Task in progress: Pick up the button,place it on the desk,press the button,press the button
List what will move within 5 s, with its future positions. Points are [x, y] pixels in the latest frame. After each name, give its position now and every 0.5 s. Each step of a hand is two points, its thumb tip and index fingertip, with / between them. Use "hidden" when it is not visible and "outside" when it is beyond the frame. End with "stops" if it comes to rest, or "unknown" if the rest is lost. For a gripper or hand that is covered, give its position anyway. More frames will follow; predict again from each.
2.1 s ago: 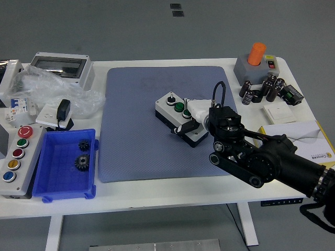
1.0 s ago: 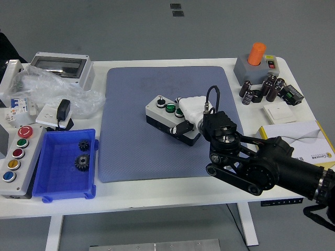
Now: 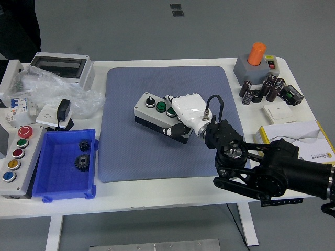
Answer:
grey button box with green and red buttons: [164, 118] [148, 119] [156, 122] [161, 125] [165, 127] [165, 128] stops
white five-fingered robot hand: [162, 131]/[164, 98] [154, 136]/[143, 100] [161, 137]/[150, 103] [165, 139]/[155, 107] [169, 140]/[160, 109] [166, 136]/[157, 103] [165, 129]/[156, 95] [176, 131]/[162, 96] [176, 136]/[165, 101] [173, 145]/[166, 102] [175, 144]/[174, 102]
human hand on the left: outside [33, 44]/[35, 51] outside [36, 14]/[31, 16] outside outside outside outside outside outside outside

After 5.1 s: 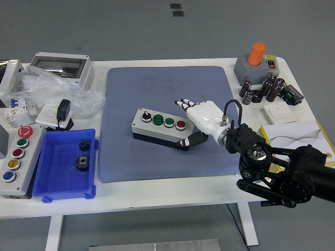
white five-fingered robot hand: [176, 144]/[175, 102] [181, 138]/[182, 97] [185, 136]/[187, 96] [194, 132]/[188, 94] [198, 133]/[183, 110] [196, 134]/[182, 115] [197, 139]/[183, 119] [194, 119]/[183, 97] [209, 86]/[210, 62] [247, 61]/[258, 36] [326, 73]/[316, 38]

